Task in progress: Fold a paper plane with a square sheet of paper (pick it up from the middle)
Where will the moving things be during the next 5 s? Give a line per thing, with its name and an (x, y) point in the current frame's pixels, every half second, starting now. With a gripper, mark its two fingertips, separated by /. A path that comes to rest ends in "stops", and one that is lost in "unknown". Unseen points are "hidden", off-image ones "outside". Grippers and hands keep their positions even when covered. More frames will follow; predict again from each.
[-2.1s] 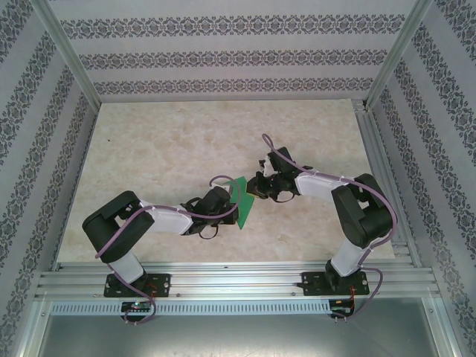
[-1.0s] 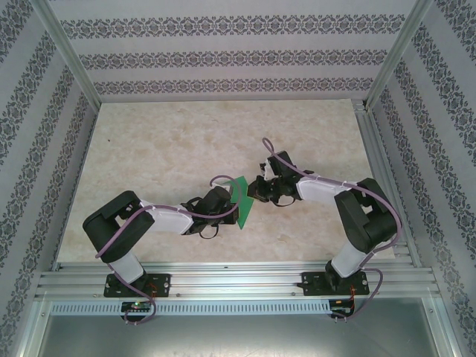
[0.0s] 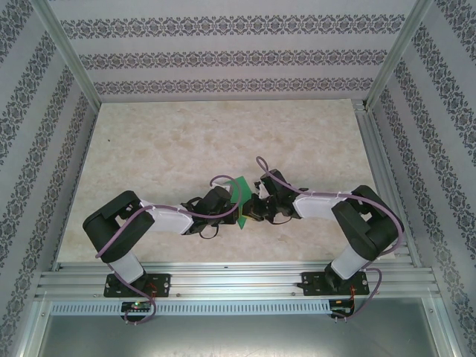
robot's right gripper: (241, 215)/(242, 215) (242, 219)/(243, 220) (241, 223)/(242, 224) (239, 220)/(240, 220) (239, 222)/(239, 222) (240, 226)/(241, 227) (240, 226)/(241, 227) (240, 228)/(241, 228) (243, 218)/(243, 218) stops

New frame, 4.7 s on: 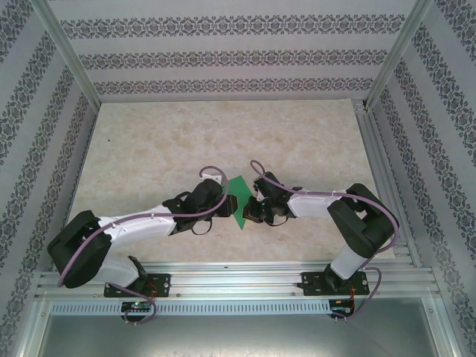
robot's left gripper: (228, 203)/(235, 203) (234, 213)/(235, 213) (237, 213)/(238, 212) (235, 213)/(235, 213) stops
robot's right gripper: (243, 218)/(244, 218) (243, 218)/(244, 218) (241, 215)/(242, 216) (238, 217)/(239, 217) (241, 222)/(241, 223) (235, 226)/(235, 226) (234, 226)/(234, 226) (240, 210)/(240, 210) (243, 208)/(243, 208) (245, 204)/(245, 204) (248, 199)/(248, 199)

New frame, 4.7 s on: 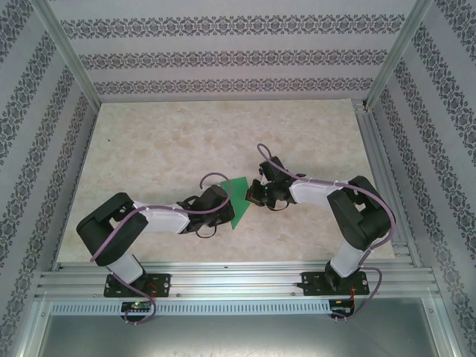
robot's left gripper: (231, 214)/(232, 213) (231, 214)/(232, 214) (231, 214)/(232, 214) (230, 193)/(233, 193) (235, 200)/(235, 199) (232, 207)/(233, 207) (232, 208)/(232, 208) (232, 208)/(233, 208) (232, 209)/(232, 208) (231, 208)/(232, 207) (228, 204)/(235, 198)
robot's right gripper: (247, 200)/(247, 200) (247, 198)/(247, 198) (248, 197)/(248, 197) (247, 192)/(251, 194) (247, 189)/(254, 192) (243, 190)/(250, 193) (243, 191)/(251, 195) (243, 193)/(247, 196) (238, 201)/(243, 203) (237, 208)/(241, 210) (237, 212)/(239, 212)

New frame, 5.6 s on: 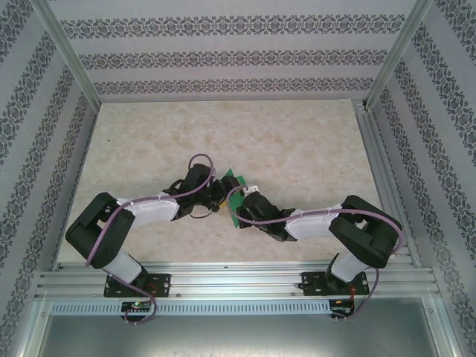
robot's left gripper: (229, 200)/(240, 188) (231, 199)/(239, 189) (233, 197)/(238, 191) (232, 202)/(235, 198) (230, 202)/(231, 201) (229, 199)/(229, 198) (229, 198)/(230, 198) (231, 196)/(231, 196) (229, 198)/(233, 194) (229, 201)/(234, 196) (231, 201)/(233, 198)
robot's right gripper: (238, 211)/(239, 211) (238, 210)/(239, 210) (238, 211)/(239, 211) (235, 210)/(239, 208) (241, 206)/(248, 205) (239, 205)/(243, 206) (234, 209)/(240, 209) stops

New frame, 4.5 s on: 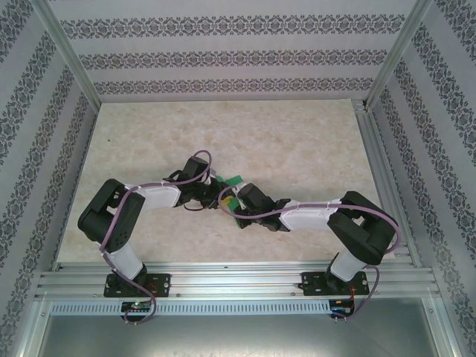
robot's left gripper: (229, 201)/(234, 196) (231, 201)/(233, 198) (232, 201)/(233, 200) (232, 201)/(233, 200) (230, 197)/(231, 197) (227, 199)/(227, 198) (227, 196)/(227, 196) (228, 194)/(229, 194) (226, 196)/(226, 196) (226, 191)/(228, 190) (228, 191)/(228, 190)
robot's right gripper: (237, 212)/(238, 212) (236, 212)/(238, 211) (239, 216)/(241, 215) (241, 215)/(243, 214) (243, 204)/(249, 203) (237, 207)/(239, 207) (232, 200)/(234, 200) (238, 202)/(239, 203) stops

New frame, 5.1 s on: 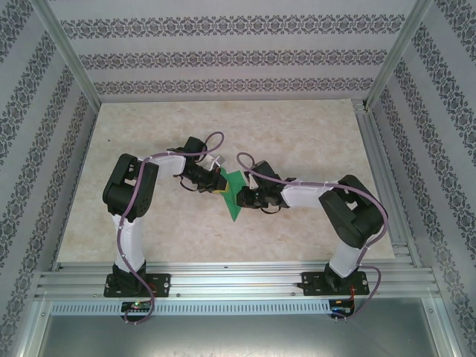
green folded paper: (234, 192) (233, 191) (232, 190) (232, 189) (232, 187) (234, 184) (234, 184) (235, 184) (237, 189) (242, 191) (248, 194)
robot's left gripper: (227, 191)/(228, 191) (228, 191)/(228, 191) (225, 192)/(231, 188) (226, 192)/(230, 187) (229, 193)/(230, 192) (233, 187)/(233, 187) (232, 190)/(233, 189) (232, 190)/(233, 189) (236, 195)/(240, 193) (240, 201)/(245, 197) (238, 202)/(245, 198)
robot's right gripper: (237, 202)/(240, 203) (231, 208)/(236, 208) (231, 209)/(231, 209) (233, 205)/(233, 205) (232, 204)/(233, 204) (240, 206)/(246, 204) (233, 199)/(239, 199) (232, 202)/(234, 201) (236, 209)/(237, 208) (241, 215)/(242, 214) (243, 216)/(245, 215)

